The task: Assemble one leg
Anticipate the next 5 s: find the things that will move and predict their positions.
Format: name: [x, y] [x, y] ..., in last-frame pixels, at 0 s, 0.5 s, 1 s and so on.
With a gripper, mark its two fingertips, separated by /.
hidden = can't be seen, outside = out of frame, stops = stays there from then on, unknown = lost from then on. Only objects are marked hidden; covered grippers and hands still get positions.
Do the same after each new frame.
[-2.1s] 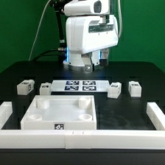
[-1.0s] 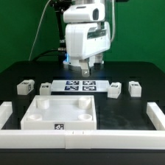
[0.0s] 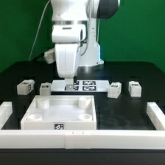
white square tabletop: [61, 113] [61, 113] [61, 113] [60, 112] [60, 112] [75, 113] [99, 115] [111, 116] [121, 118] stops
gripper: [70, 89]/[73, 82] [68, 102]/[70, 93] [66, 105]/[68, 95] [67, 101]/[67, 99] [67, 101]/[67, 100] [80, 101]/[80, 100] [101, 103]/[101, 103] [109, 105]/[109, 104] [118, 107]/[117, 106] [118, 110]/[116, 103] [119, 112]/[115, 101]

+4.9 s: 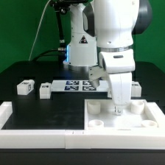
gripper: [119, 112]/[115, 101] [119, 100]/[118, 91] [119, 95]/[121, 86] [116, 94]/[126, 86] [121, 88]/[141, 84] [122, 86]/[145, 85] [126, 85]/[148, 84] [125, 82]/[147, 81] [127, 82]/[148, 81] [128, 86]/[148, 86] [128, 87]/[145, 86]

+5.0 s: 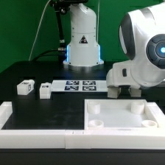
white table leg with tags: [135, 89] [136, 89] [138, 83] [139, 78] [142, 79] [146, 76] [146, 74] [146, 75] [154, 79] [159, 90] [154, 97]
gripper: [128, 87]/[145, 86] [132, 87]/[141, 86] [132, 79]/[141, 78] [136, 77]/[145, 77] [135, 79]/[144, 77] [140, 75]/[150, 73] [139, 72]/[150, 71] [139, 73]/[150, 71] [146, 77]/[158, 75] [152, 89]/[163, 87] [147, 95]/[159, 93]

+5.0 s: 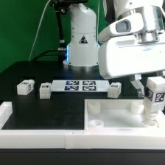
white table leg with tags: [154, 97] [153, 105] [152, 109] stops
gripper: [147, 95]/[159, 93] [145, 102]/[157, 99] [143, 109]/[155, 107] [138, 110]/[159, 107] [135, 110]/[162, 106] [138, 100]/outside [138, 103]/outside [138, 101]/[164, 94] [138, 101]/outside [144, 101]/[161, 96] [145, 100]/[159, 97]

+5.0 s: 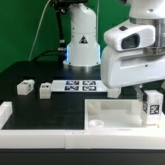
gripper: [145, 100]/[159, 97] [146, 97]/[161, 99] [150, 96]/[163, 99] [139, 98]/outside [137, 103]/outside [143, 103]/[158, 99] [144, 101]/[158, 100] [143, 100]/[157, 103] [145, 100]/[157, 104] [138, 100]/outside [138, 104]/outside

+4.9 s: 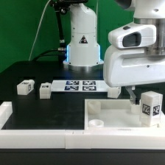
gripper: [139, 103]/outside [141, 104]/[162, 99] [144, 102]/[159, 102] [143, 101]/[155, 105] [141, 99]/[162, 106] [138, 101]/outside [138, 104]/outside [146, 103]/[158, 101] [143, 102]/[158, 103] [142, 102]/[155, 105] [137, 100]/outside

